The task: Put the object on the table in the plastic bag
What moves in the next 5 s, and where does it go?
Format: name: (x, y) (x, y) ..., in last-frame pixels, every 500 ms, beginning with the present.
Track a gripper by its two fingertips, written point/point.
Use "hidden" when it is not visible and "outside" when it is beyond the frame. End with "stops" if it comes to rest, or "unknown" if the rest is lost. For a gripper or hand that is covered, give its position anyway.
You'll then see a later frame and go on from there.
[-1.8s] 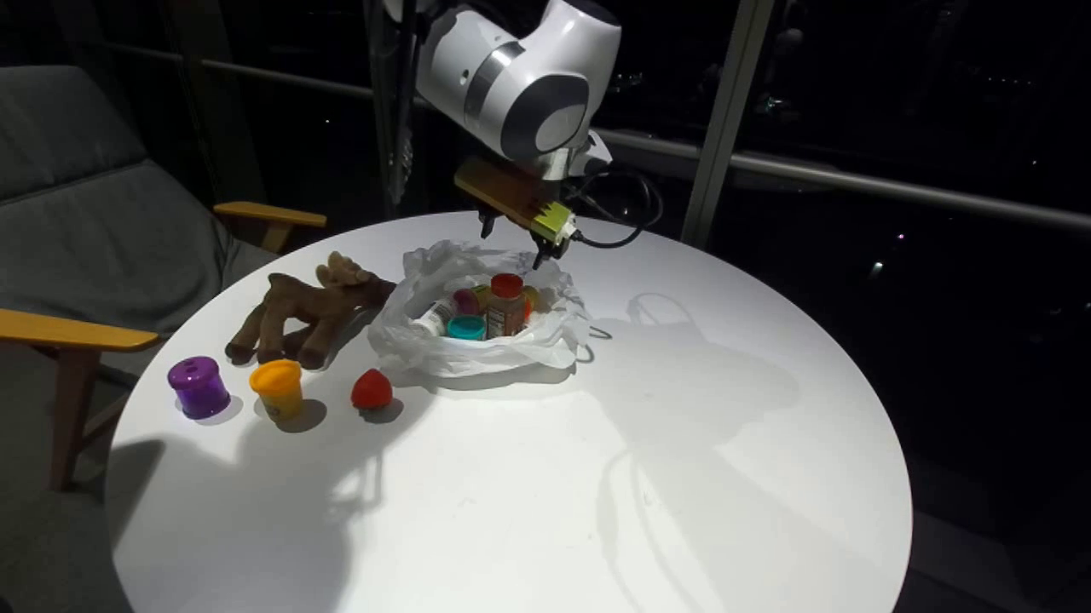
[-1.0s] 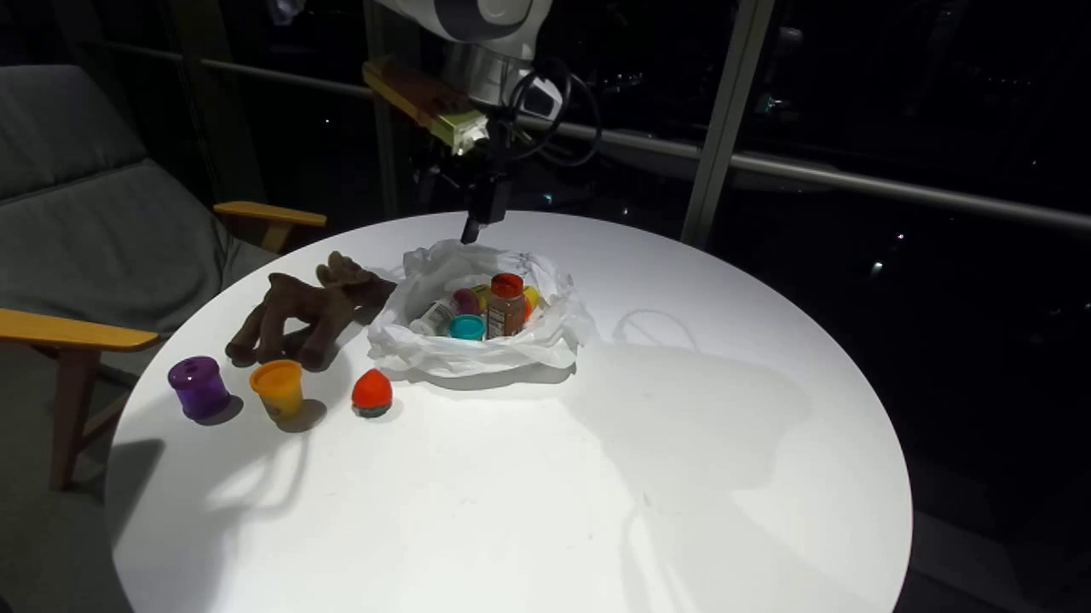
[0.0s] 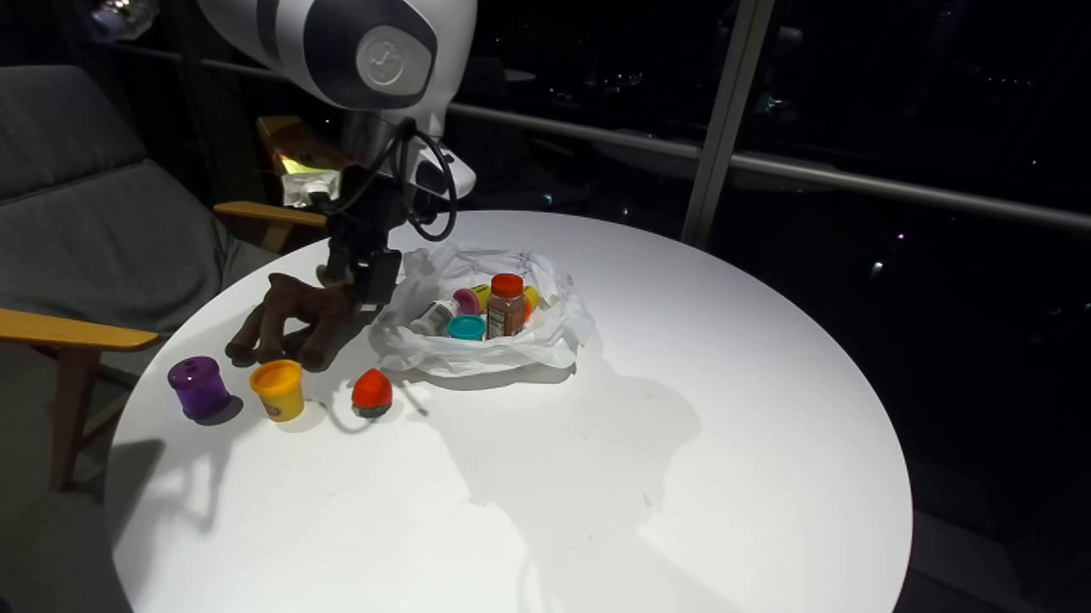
yellow tub with orange lid: (278, 390) (278, 390) (278, 390) (278, 390) (278, 390) (278, 390) (280, 390) (288, 376) (320, 334) (383, 299) (435, 276)
gripper: (357, 324)/(334, 282) (362, 327)/(344, 285) (356, 339)/(350, 301) (328, 374)/(325, 334) (315, 391)/(307, 348) (294, 409)/(280, 365) (278, 413)/(265, 376) (285, 405)/(277, 381) (311, 329)/(304, 308) (354, 248)/(350, 235) (449, 299)/(444, 286)

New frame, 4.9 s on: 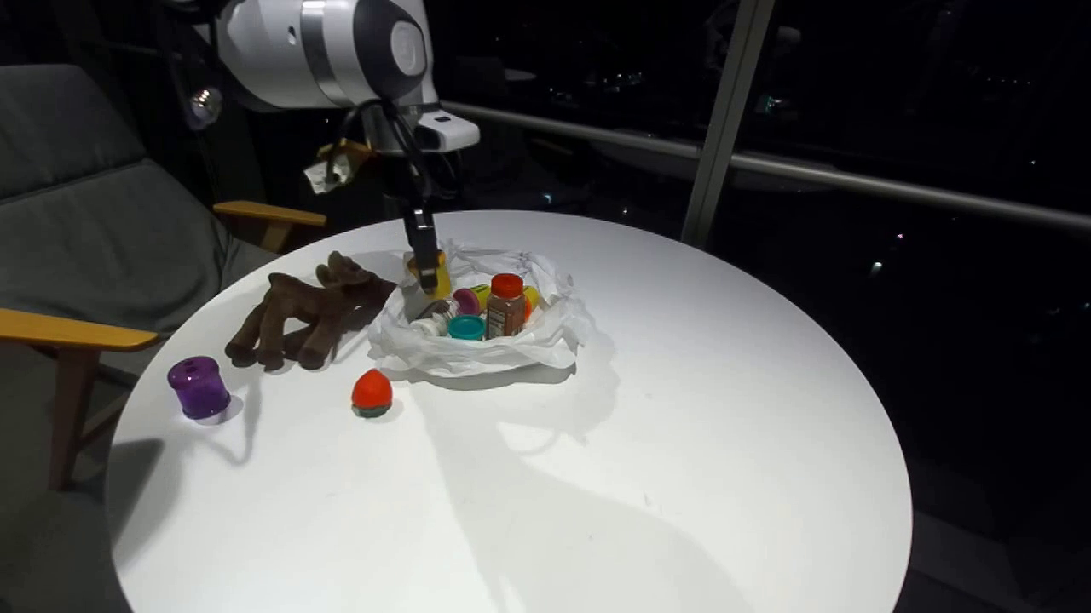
yellow tub with orange lid: (430, 272) (450, 286) (466, 299) (464, 305) stops
red toy strawberry: (372, 392) (372, 392) (372, 392) (372, 392) (372, 392) (372, 392) (372, 392) (372, 392) (379, 393) (396, 389) (406, 383)
gripper: (430, 288)/(426, 276) (476, 307)/(471, 293) (468, 312)/(460, 297) (466, 322)/(458, 306) (458, 298)/(443, 271) (413, 295)/(391, 276) (384, 370)/(344, 350) (394, 406)/(341, 385) (402, 418)/(356, 402) (383, 418)/(370, 413) (397, 407)/(368, 399)

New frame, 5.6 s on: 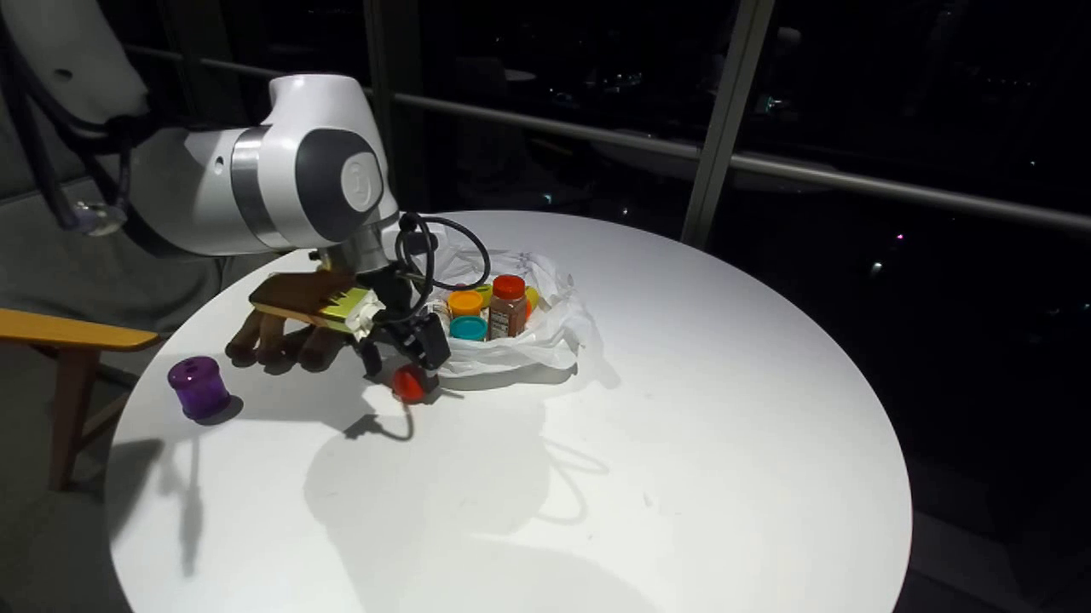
red toy strawberry: (409, 385) (405, 387) (413, 390) (418, 391) (418, 390) (418, 391) (418, 394) (403, 383) (391, 315) (436, 255) (489, 277)
gripper: (429, 388)/(376, 374) (426, 388)/(400, 381) (435, 402)/(398, 394) (404, 413)/(390, 410) (409, 413)/(391, 407) (436, 395)/(395, 380) (447, 398)/(421, 387) (436, 399)/(414, 388) (400, 322)/(386, 312) (461, 255)/(449, 244) (506, 284)/(495, 268)

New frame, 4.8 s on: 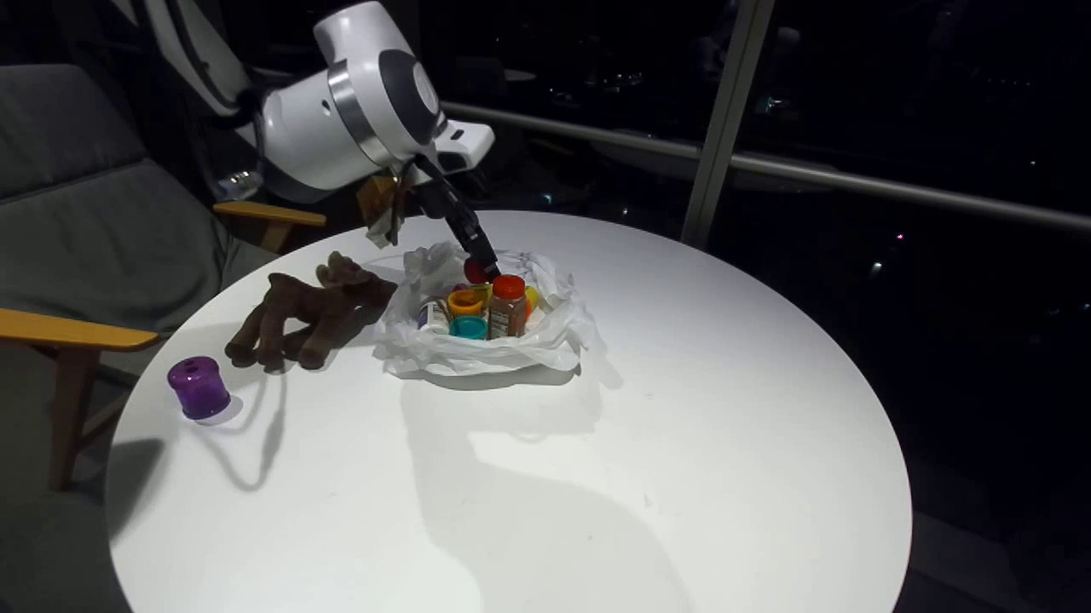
red toy strawberry: (481, 269) (489, 292) stops
purple plastic cup: (199, 387) (199, 387) (199, 387) (199, 387) (199, 387) (199, 387) (199, 387) (199, 387) (201, 388) (207, 394) (222, 374)
gripper: (495, 279)/(484, 265) (505, 269)/(487, 244) (402, 245)/(386, 223) (262, 265)/(256, 249) (230, 317)/(208, 300) (262, 357)/(218, 331) (236, 373)/(184, 341) (195, 378)/(137, 349) (232, 384)/(175, 360) (239, 398)/(202, 383) (237, 392)/(212, 379)

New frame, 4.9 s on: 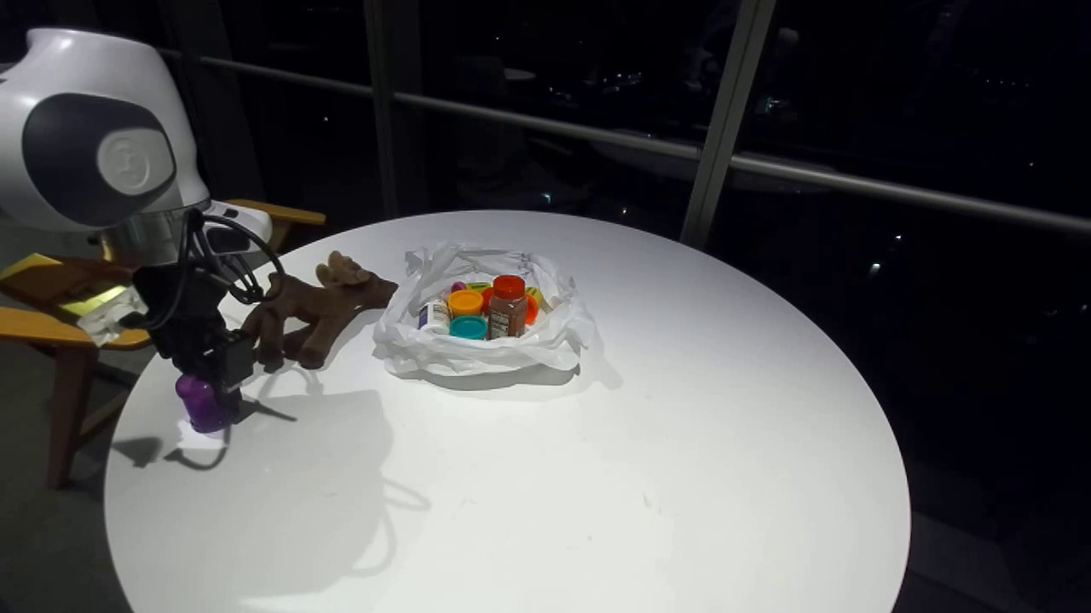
purple plastic cup: (208, 400) (275, 291) (375, 226) (458, 251) (498, 253) (520, 259) (505, 275) stops
gripper: (230, 402)/(203, 390) (294, 279)/(277, 270) (383, 213)/(372, 206) (473, 258)/(465, 249) (519, 253)/(511, 242) (539, 259)/(528, 241) (521, 243)/(503, 212) (397, 238)/(377, 209) (324, 284)/(292, 264) (373, 298)/(328, 280) (350, 297)/(300, 274)

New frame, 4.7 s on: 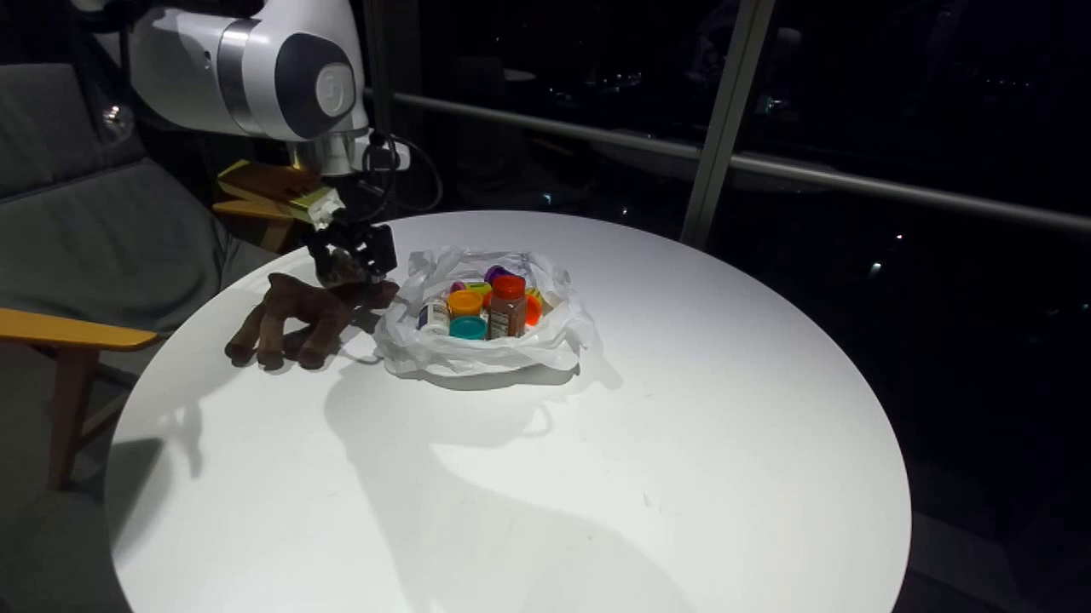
brown plush moose: (310, 310) (309, 310) (308, 310) (304, 309) (304, 296) (317, 234) (364, 163) (463, 176) (507, 222) (499, 247) (493, 266)
gripper: (374, 293)/(326, 275) (321, 305)/(271, 279) (280, 328)/(231, 300) (276, 341)/(244, 323) (265, 318)/(259, 315) (280, 252)/(276, 250) (329, 157)/(325, 156) (438, 199)/(435, 198) (479, 245)/(476, 244) (461, 261)/(457, 259) (457, 281)/(453, 280)

